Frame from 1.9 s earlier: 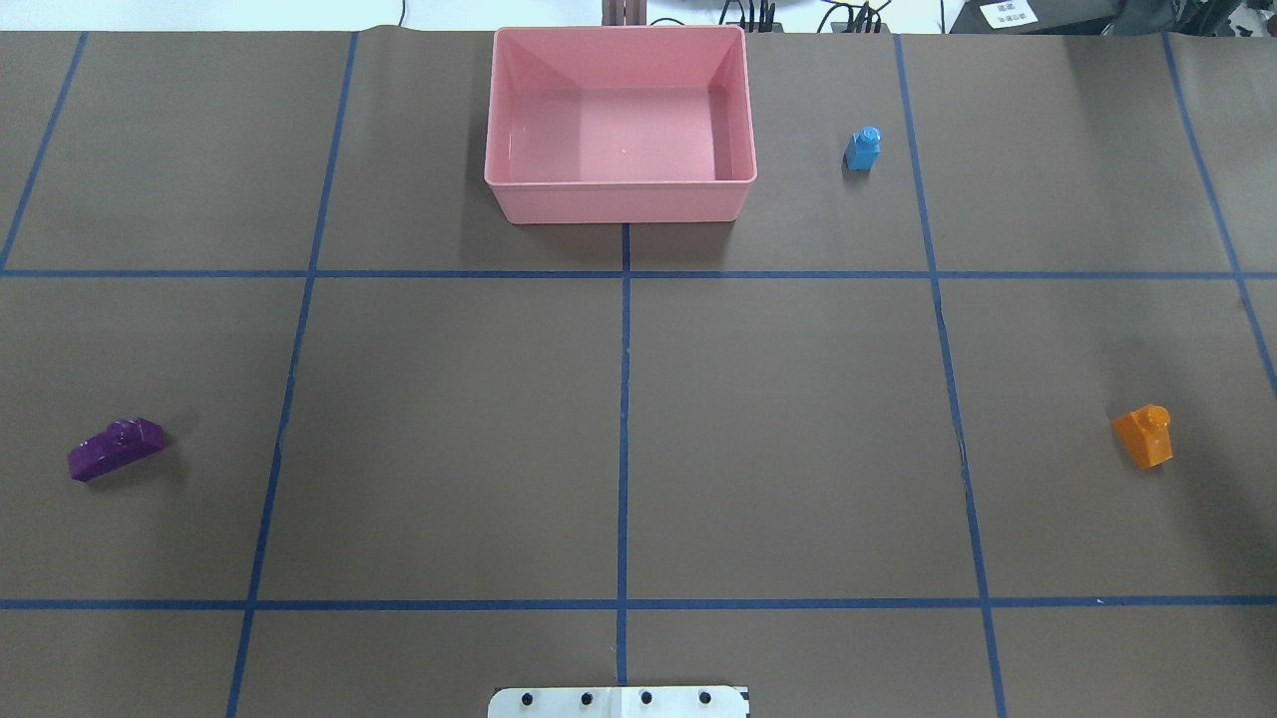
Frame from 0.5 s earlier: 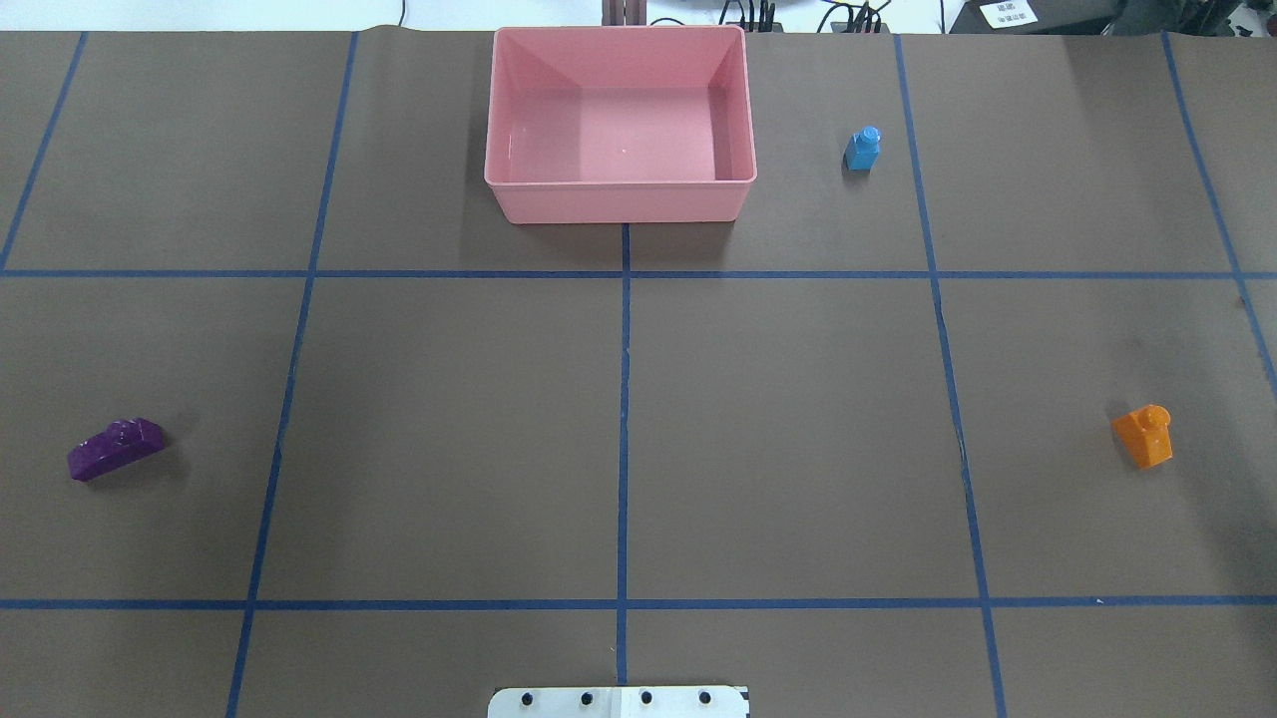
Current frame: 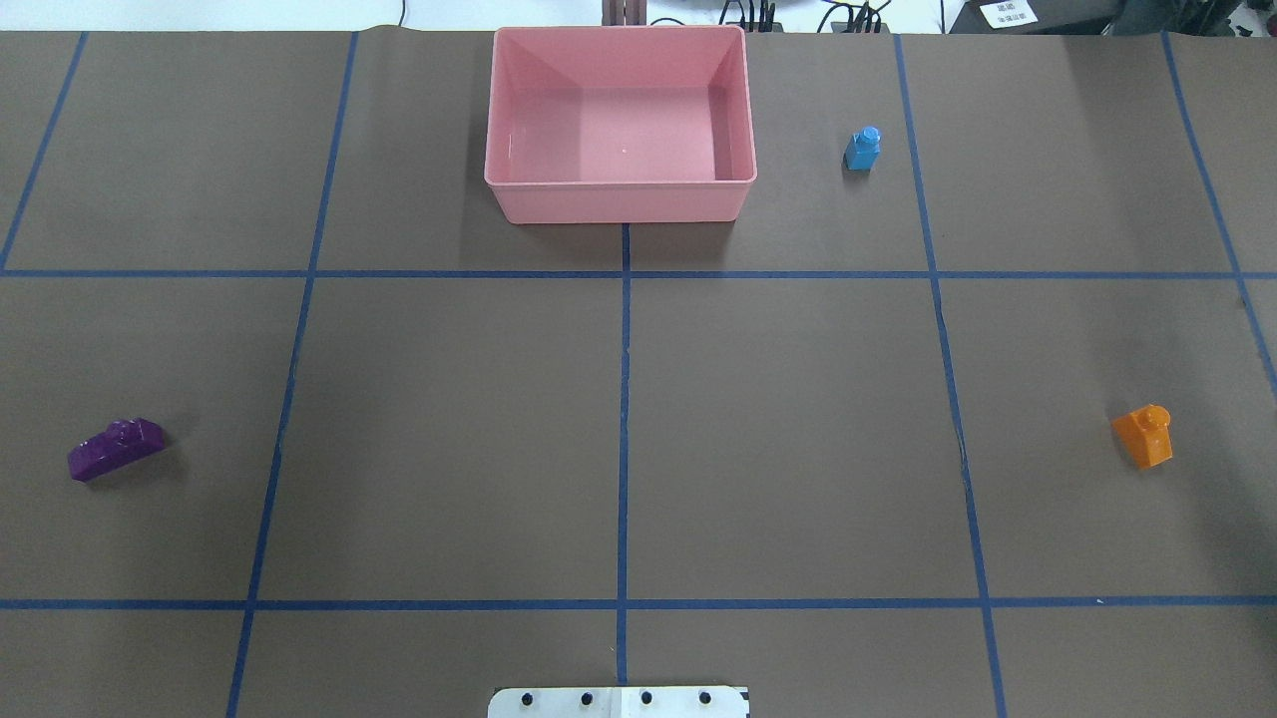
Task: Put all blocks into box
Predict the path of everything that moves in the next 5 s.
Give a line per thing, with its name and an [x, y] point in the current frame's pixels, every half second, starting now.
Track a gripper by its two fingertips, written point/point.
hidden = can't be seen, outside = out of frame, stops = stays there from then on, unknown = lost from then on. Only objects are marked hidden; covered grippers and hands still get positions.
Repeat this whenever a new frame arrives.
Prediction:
orange block: [1143, 435] [1143, 435] [1143, 435] [1143, 435] [1145, 437] [1145, 439] [1070, 333] [877, 202] [712, 112] [659, 107] [634, 124]
robot's left gripper: outside outside outside outside outside outside outside/[36, 330] [43, 333]/[86, 386] [62, 362]/[85, 425] [87, 389]/[105, 452] [103, 406]/[118, 469]
robot's right gripper: outside [1216, 379]/[1273, 358] [1160, 398]/[1212, 368] [1119, 422]/[1173, 390] [1117, 433]/[1170, 408] [1125, 438]/[1146, 429] [1066, 336]/[1091, 334] [852, 172]/[880, 179] [698, 104]/[725, 114] [644, 92]/[669, 104] [618, 90]/[670, 115]

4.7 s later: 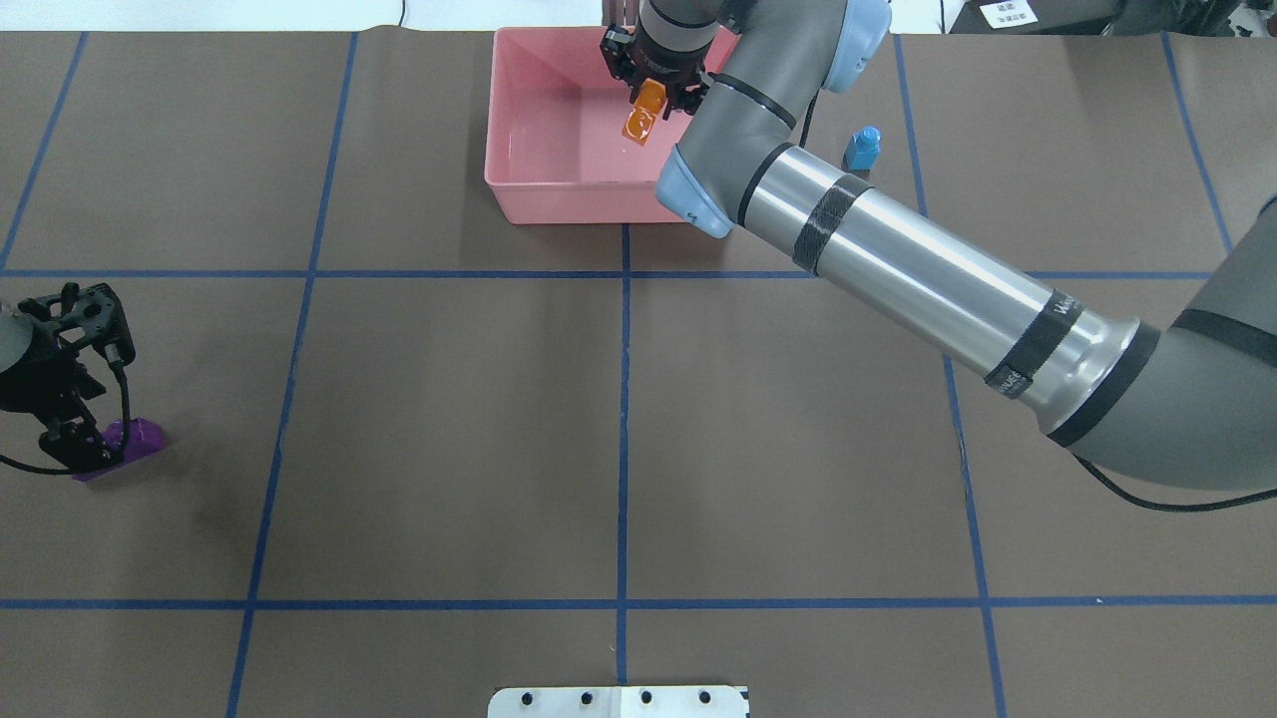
orange block: [645, 112] [626, 134] [609, 154] [609, 154] [609, 154] [609, 154] [609, 154] [620, 161] stops
purple block: [116, 449] [115, 449] [116, 447] [168, 410] [296, 310] [430, 201] [557, 100] [561, 142] stops
robot's left gripper: [94, 397]/[110, 460] [112, 410]/[126, 472] [121, 423]/[131, 468] [157, 395]/[166, 417] [316, 277]/[336, 292] [477, 146]/[503, 152] [542, 68]/[575, 71] [540, 51]/[614, 44] [542, 69]/[623, 57] [402, 159]/[485, 157] [197, 284]/[276, 307]
robot's right gripper: [638, 100]/[664, 112] [616, 60]/[683, 95] [742, 40]/[810, 76] [882, 80]/[951, 109] [1051, 175]/[1122, 193] [1221, 272]/outside outside outside outside outside outside

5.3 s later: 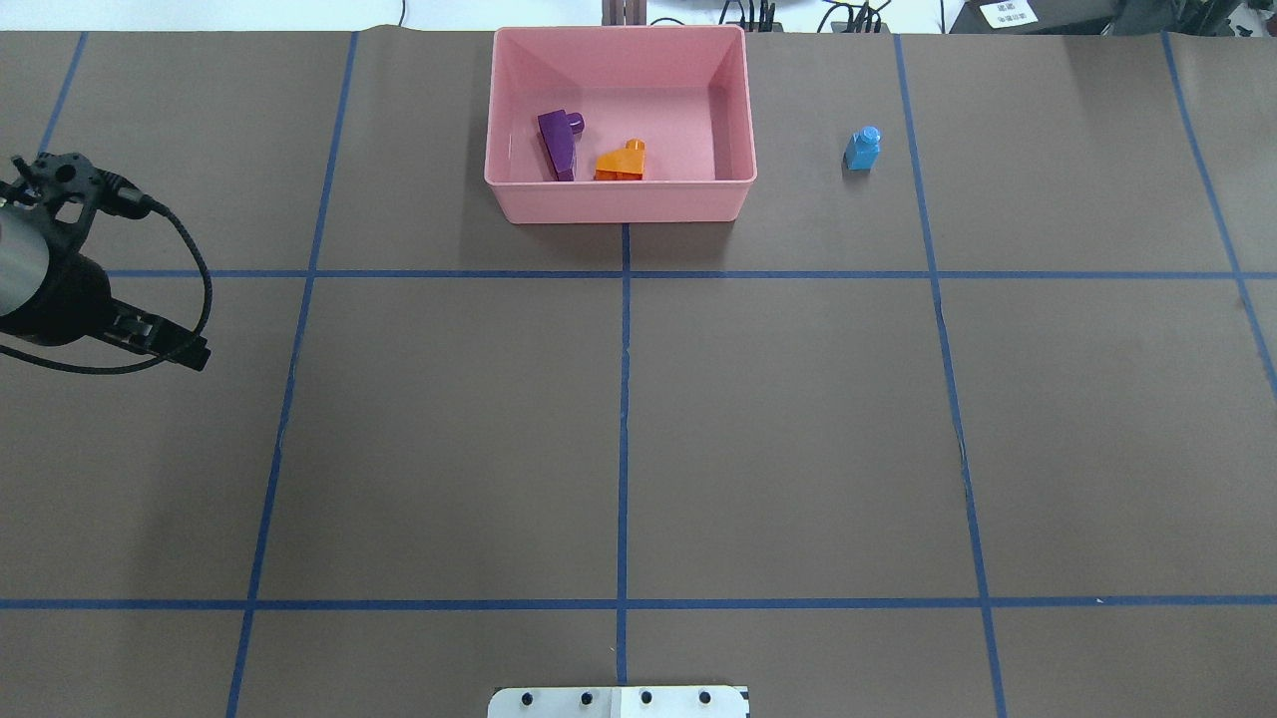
green block: hidden hidden hidden hidden [1211, 191] [1021, 127] [827, 71] [736, 55] [673, 68] [647, 124] [654, 80]
long blue block: hidden hidden hidden hidden hidden hidden hidden hidden hidden [143, 696] [275, 475]
robot's left gripper: [119, 333]/[200, 360] [26, 396]/[102, 433] outside/[25, 547] outside/[12, 669] outside outside outside outside outside [118, 704]/outside [271, 446]/[295, 457]
robot's right gripper: outside outside outside outside outside [998, 112]/[1031, 119] [802, 61]/[833, 71] [717, 46]/[745, 57] [660, 62]/[686, 74] [625, 83]/[677, 105] [714, 53]/[781, 88]

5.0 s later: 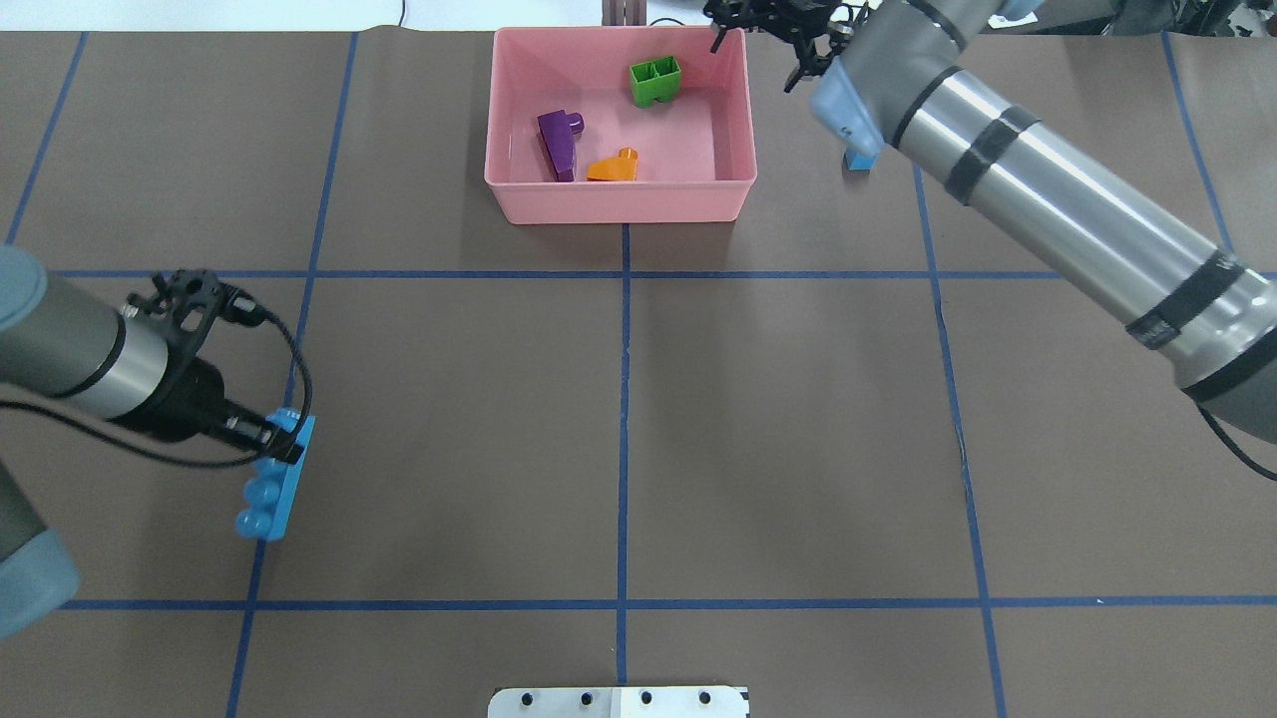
long blue block: [275, 475] [400, 243] [504, 75] [559, 53] [619, 116] stops
small blue block: [862, 150] [862, 150] [862, 150] [862, 150] [862, 150] [873, 138] [862, 78] [775, 47] [677, 104] [655, 127] [652, 124]
robot's left gripper: [271, 446]/[295, 457] [395, 198]/[422, 202] [493, 28]/[521, 28] outside/[566, 1] outside outside [158, 22]/[225, 36] outside/[21, 102] outside outside outside
robot's right gripper: [714, 53]/[781, 88] [856, 85]/[921, 108] [856, 116]/[921, 133] [837, 132]/[900, 147] [829, 146]/[891, 159] [850, 158]/[874, 163] [867, 88]/[891, 95] [749, 46]/[775, 57] [659, 89]/[682, 103] [646, 60]/[709, 99] [915, 88]/[990, 116]

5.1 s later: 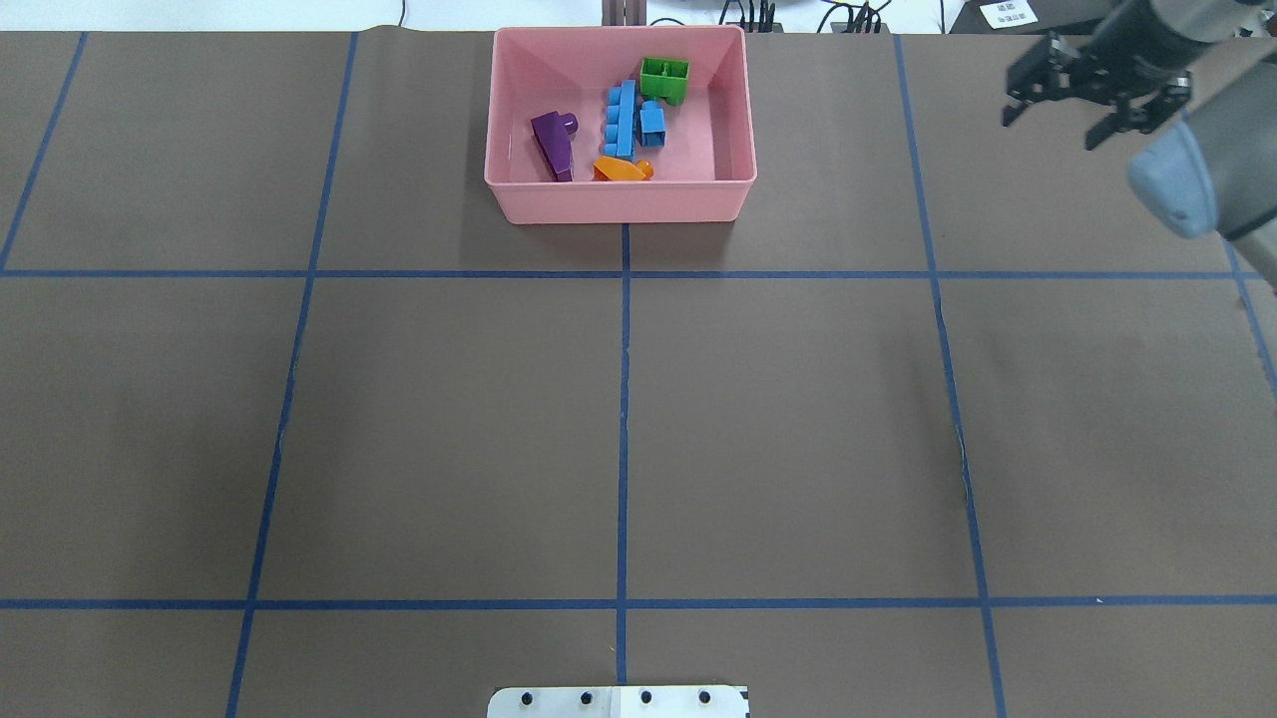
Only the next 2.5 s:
robot's right gripper: [1010, 125]/[1086, 145] outside outside stops

